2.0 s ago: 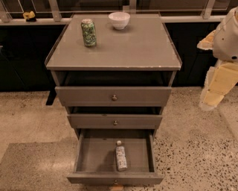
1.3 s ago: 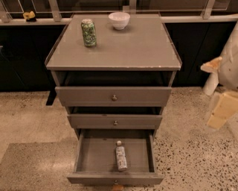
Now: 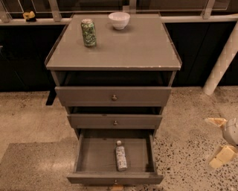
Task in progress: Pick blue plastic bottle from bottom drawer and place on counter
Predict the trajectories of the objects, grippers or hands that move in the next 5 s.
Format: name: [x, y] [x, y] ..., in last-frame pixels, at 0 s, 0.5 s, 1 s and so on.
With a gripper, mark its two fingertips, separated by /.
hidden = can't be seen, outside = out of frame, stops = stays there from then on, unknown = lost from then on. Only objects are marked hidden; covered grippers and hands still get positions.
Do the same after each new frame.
robot gripper: [205, 120]/[210, 168] [203, 138]/[209, 183] [199, 168]/[205, 190] [187, 172]/[192, 190] [175, 175]/[179, 190] [163, 176]/[168, 190] [153, 169]/[159, 190] [142, 155]/[149, 189] [138, 149]/[145, 182] [135, 143]/[141, 174] [131, 136]/[135, 165]

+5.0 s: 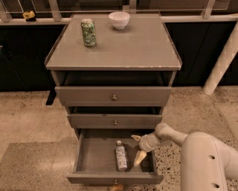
robot gripper: [131, 136]/[135, 165] [131, 136]/[133, 165] [130, 135]/[127, 162] [129, 136]/[126, 162] [130, 139]/[124, 163] [131, 141]/[123, 164] [131, 141]/[123, 164] [130, 144]/[120, 166] [128, 146]/[117, 168] [127, 148]/[116, 169] [126, 148]/[115, 169]

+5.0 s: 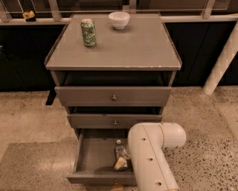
clear plastic bottle with white cap: [121, 156] [117, 153] [115, 152] [115, 153] [115, 153] [119, 152] [127, 146] [130, 145] [139, 142] [145, 135] [147, 133]
robot gripper: [126, 148]/[115, 169] [123, 150]/[117, 165] [122, 152]/[117, 164] [121, 152]/[118, 164] [122, 153]/[119, 164] [126, 151]/[123, 164] [136, 147]/[132, 160] [139, 145]/[135, 159] [148, 143]/[144, 157] [154, 136]/[149, 150] [156, 134]/[151, 148]

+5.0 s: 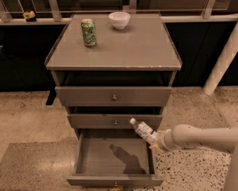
clear plastic bottle with white cap: [147, 133] [146, 127] [145, 116] [144, 112] [147, 100] [149, 80] [150, 56] [152, 45] [148, 42] [139, 41] [136, 42]
robot gripper: [156, 134]/[151, 148] [156, 128]/[150, 143] [157, 115]/[151, 132] [156, 111]/[150, 129] [159, 98]/[153, 116] [162, 78]/[156, 96] [164, 55]/[158, 74] [166, 44]/[160, 65] [161, 40]/[155, 60] [151, 40]/[146, 57] [148, 41]/[143, 57]

